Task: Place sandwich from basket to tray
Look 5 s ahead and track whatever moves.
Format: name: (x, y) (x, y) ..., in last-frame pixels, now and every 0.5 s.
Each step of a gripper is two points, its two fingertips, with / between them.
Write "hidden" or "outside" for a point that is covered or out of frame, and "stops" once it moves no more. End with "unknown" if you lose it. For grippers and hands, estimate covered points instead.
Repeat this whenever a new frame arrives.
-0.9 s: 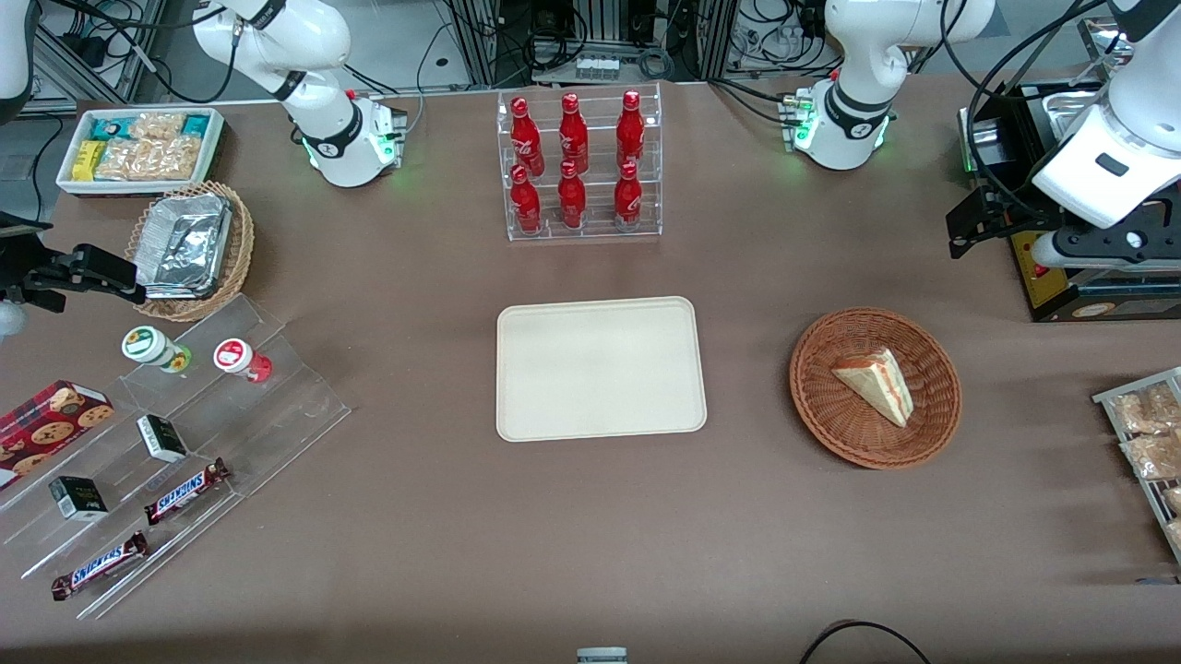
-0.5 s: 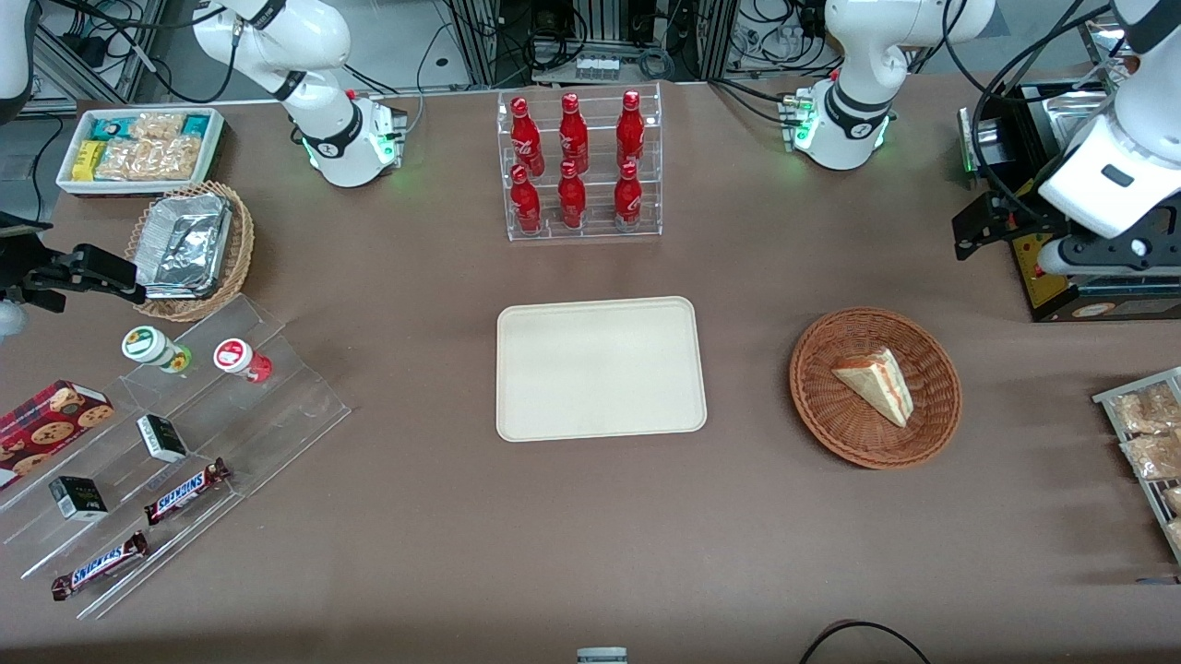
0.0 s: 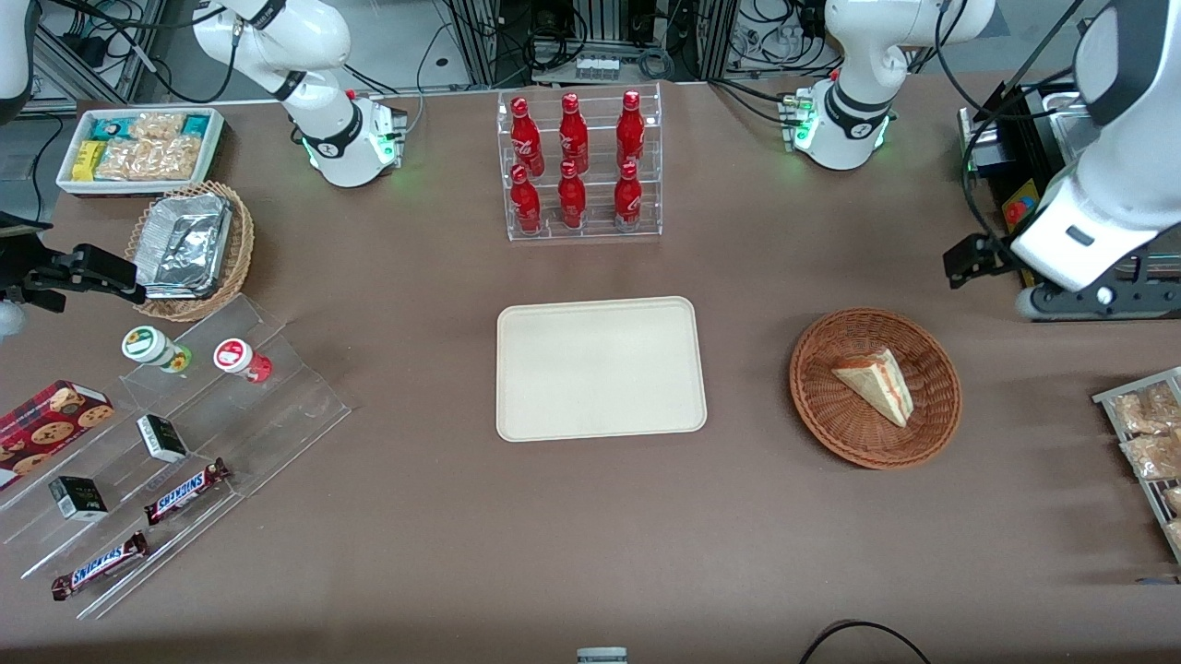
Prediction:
triangular sandwich: (878, 384) (878, 384) (878, 384) (878, 384) (878, 384) (878, 384) (878, 384) (883, 375) (870, 360) (791, 349) (681, 341)
gripper: (955, 283)/(1032, 281) (936, 320)/(1003, 309) (912, 351)/(964, 325) (886, 376)/(927, 346) (874, 377)/(913, 346) (863, 381)/(901, 351) (860, 385)/(890, 359) (872, 372)/(882, 363) (870, 343)/(880, 335) (792, 325)/(805, 319) (665, 306)/(679, 304)

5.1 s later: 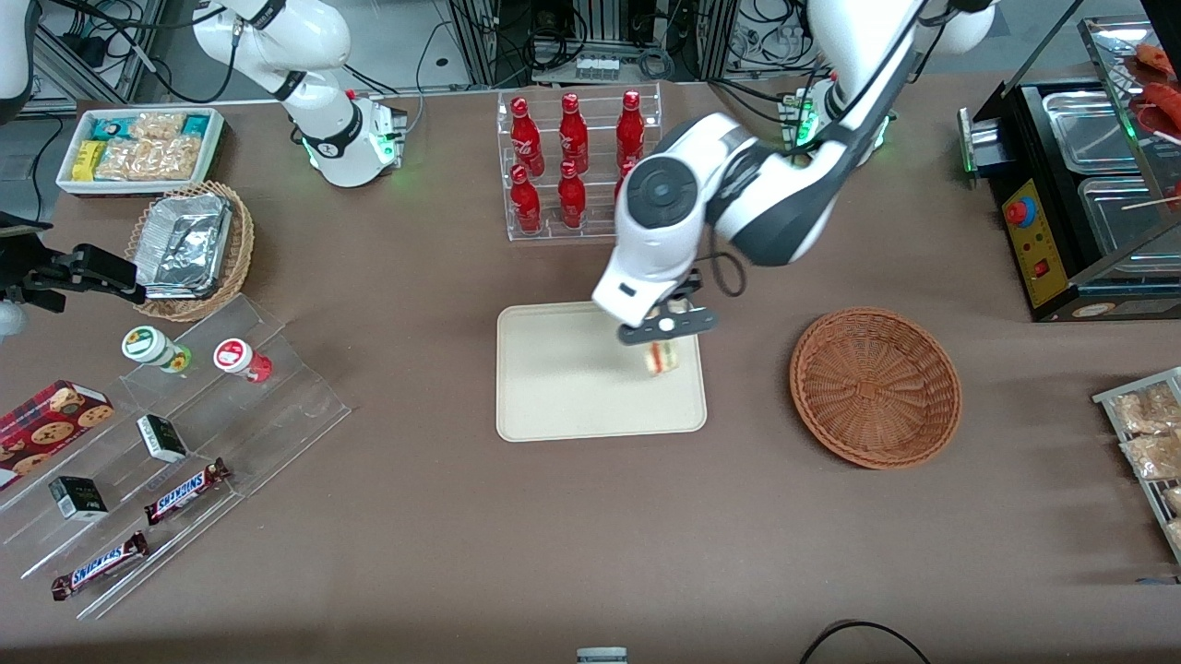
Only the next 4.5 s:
triangular sandwich: (657, 339) (636, 350) (614, 361) (594, 371) stops
gripper: (645, 308)/(657, 306) (607, 332)/(620, 330) (595, 347)/(605, 346) (582, 348)/(608, 347) (575, 348)/(627, 344) (638, 346)/(697, 332) (768, 330)/(833, 308) (854, 297)/(927, 283) (933, 263)/(1011, 255) (980, 244)/(1060, 240)

